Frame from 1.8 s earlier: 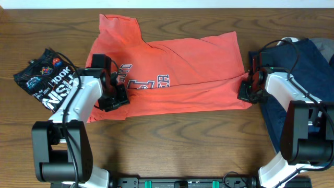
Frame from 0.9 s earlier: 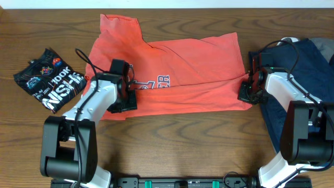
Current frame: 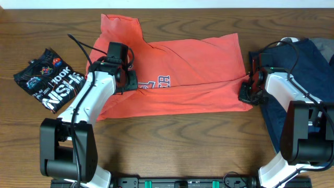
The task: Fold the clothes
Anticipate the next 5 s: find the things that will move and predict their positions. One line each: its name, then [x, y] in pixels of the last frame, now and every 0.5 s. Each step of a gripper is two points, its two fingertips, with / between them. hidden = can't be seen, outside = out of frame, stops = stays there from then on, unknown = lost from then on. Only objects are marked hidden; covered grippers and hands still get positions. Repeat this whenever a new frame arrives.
red printed T-shirt: [163, 74] [166, 77] [166, 77] [166, 77] [166, 77] [166, 77] [166, 77] [166, 78] [166, 81] stops
robot's left gripper: [123, 86]/[134, 84] [105, 102]/[116, 99] [109, 100]/[121, 96] [111, 101]/[123, 97] [111, 103]/[123, 99] [111, 103]/[123, 99] [108, 102]/[120, 98] [106, 117]/[118, 112] [104, 133]/[116, 127] [78, 118]/[92, 105] [81, 129]/[93, 116]
robot's right gripper: [245, 101]/[247, 102] [248, 108]/[252, 109] [247, 96]/[256, 99] [240, 95]/[249, 98] [241, 95]/[241, 95] [238, 77]/[240, 78] [241, 93]/[243, 94] [239, 105]/[242, 106] [242, 122]/[246, 123] [238, 120]/[247, 123] [238, 120]/[247, 123]

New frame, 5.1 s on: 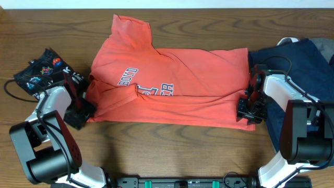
red printed T-shirt: [165, 82] [162, 90] [162, 92] [162, 92] [162, 92] [162, 92] [162, 93] [163, 94] stops
robot's left gripper: [84, 125]/[91, 116] [83, 135]/[83, 134] [76, 131]/[82, 125] [88, 77]/[103, 69] [95, 39]/[112, 35] [103, 40]/[117, 38] [118, 43]/[118, 43] [113, 40]/[113, 40] [113, 46]/[114, 46] [114, 48]/[114, 48] [115, 52]/[116, 51]
robot's right gripper: [238, 120]/[247, 123] [240, 124]/[248, 127] [242, 120]/[252, 124] [242, 88]/[262, 94] [242, 90]/[262, 96] [242, 90]/[261, 96] [243, 88]/[260, 94] [240, 66]/[256, 71] [234, 56]/[250, 61] [229, 52]/[242, 56] [239, 59]/[239, 59]

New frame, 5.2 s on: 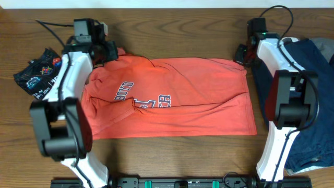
red printed T-shirt: [164, 97] [165, 106] [165, 114] [165, 117] stops
robot's left gripper: [112, 51]/[113, 51] [96, 79]/[96, 79] [91, 99]/[91, 98] [88, 111]/[89, 111] [87, 112]/[88, 112] [88, 122]/[89, 121] [88, 116]/[89, 116] [108, 97]/[109, 97] [100, 109]/[101, 108] [86, 117]/[99, 112] [101, 101]/[115, 95]
robot's right gripper: [244, 63]/[244, 63] [257, 75]/[257, 75] [262, 93]/[262, 93] [258, 109]/[258, 109] [252, 120]/[252, 120] [252, 117]/[254, 117] [250, 114]/[253, 114] stops

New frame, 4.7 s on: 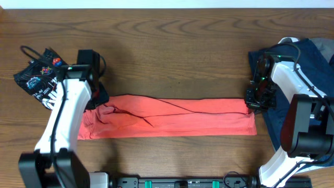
robot's left gripper: [86, 106]/[99, 101] [104, 101]/[117, 96] [93, 118]/[107, 114] [97, 113]/[111, 108] [112, 109]/[125, 104] [111, 111]/[124, 107] [112, 115]/[119, 113] [127, 107]/[127, 107] [150, 108]/[150, 108] [151, 110]/[157, 111] [126, 106]/[135, 105]

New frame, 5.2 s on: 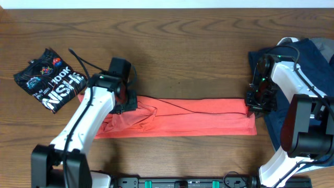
red printed T-shirt: [169, 116] [169, 116] [169, 116] [169, 116] [169, 116] [172, 114] [163, 115] [160, 115] [158, 115] stops
robot's left gripper: [122, 108]/[131, 107] [113, 118]/[122, 115] [105, 103]/[121, 99] [105, 104]/[121, 100] [105, 105]/[120, 100] [95, 107]/[111, 101] [97, 108]/[112, 101] [97, 108]/[113, 102] [97, 108]/[113, 102] [96, 109]/[113, 101] [95, 118]/[116, 110]
robot's right gripper: [248, 116]/[255, 117] [241, 115]/[257, 118] [235, 115]/[256, 117] [239, 118]/[255, 121] [240, 121]/[240, 121] [260, 106]/[260, 106] [223, 105]/[223, 105] [197, 113]/[197, 113] [176, 114]/[189, 110] [185, 111]/[200, 107] [196, 109]/[212, 106]

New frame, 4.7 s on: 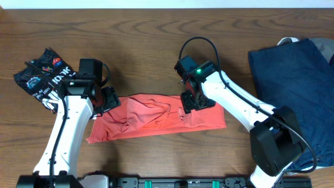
red printed T-shirt: [157, 115] [157, 115] [157, 115] [157, 115] [157, 115] [157, 115] [155, 116] [154, 117] [158, 115] [163, 114] [170, 113]
robot's left gripper: [94, 111]/[114, 103] [95, 123]/[116, 116] [98, 120]/[117, 115] [95, 119]/[115, 115] [92, 114]/[113, 109] [92, 115]/[112, 110] [102, 112]/[106, 111] [93, 113]/[93, 113] [93, 106]/[93, 105] [149, 97]/[150, 96] [175, 93]/[176, 93]
robot's right gripper: [188, 110]/[204, 106] [201, 108]/[218, 106] [206, 107]/[223, 105] [210, 105]/[228, 104] [213, 104]/[231, 103] [213, 104]/[231, 103] [213, 105]/[231, 104] [216, 104]/[234, 104] [221, 103]/[239, 102] [223, 102]/[241, 102] [223, 103]/[242, 102]

